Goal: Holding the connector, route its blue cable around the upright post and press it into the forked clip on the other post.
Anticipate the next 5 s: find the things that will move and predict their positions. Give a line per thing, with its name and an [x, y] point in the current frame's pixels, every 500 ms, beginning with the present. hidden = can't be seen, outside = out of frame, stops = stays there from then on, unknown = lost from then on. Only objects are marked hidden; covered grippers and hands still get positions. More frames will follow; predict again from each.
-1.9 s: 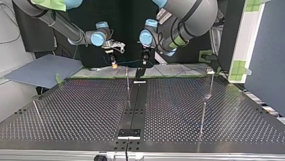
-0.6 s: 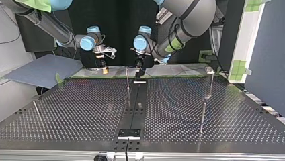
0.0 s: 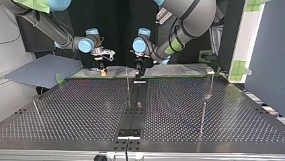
robot's left gripper: [137, 73] [138, 75] [137, 80] [138, 82] [138, 82] [139, 82] [141, 76] [140, 72] [140, 65] [142, 57] [142, 57]
robot's right gripper: [104, 72] [102, 74] [101, 75] [100, 76] [100, 77] [100, 76] [100, 76] [100, 76] [102, 74] stops

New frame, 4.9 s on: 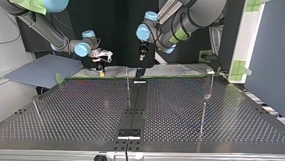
robot's left gripper: [142, 57] [143, 58] [141, 60] [142, 59] [142, 59] [141, 58] [142, 58] [141, 59] [136, 62] [136, 64] [138, 69]
robot's right gripper: [102, 73] [102, 73] [102, 73] [102, 73] [103, 73] [104, 70] [105, 67] [107, 64] stops

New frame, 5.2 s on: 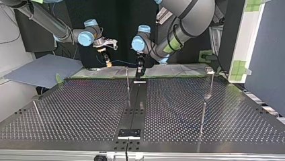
robot's left gripper: [139, 69] [138, 69] [136, 68] [135, 67] [134, 69] [134, 70] [134, 69] [135, 71] [136, 70] [136, 71] [134, 74]
robot's right gripper: [109, 63] [108, 64] [107, 65] [105, 66] [104, 68] [102, 69] [102, 68] [102, 68] [102, 68] [101, 70] [101, 71]

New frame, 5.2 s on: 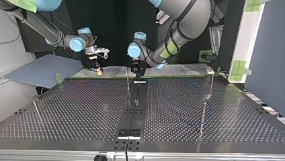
robot's left gripper: [134, 75] [136, 79] [138, 80] [138, 81] [137, 80] [136, 76] [133, 71] [132, 63] stops

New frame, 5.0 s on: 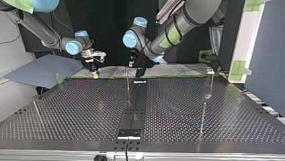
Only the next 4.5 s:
robot's left gripper: [131, 63] [130, 60] [129, 58] [131, 56] [138, 57] [144, 52] [146, 42] [146, 40] [147, 41] [152, 42]

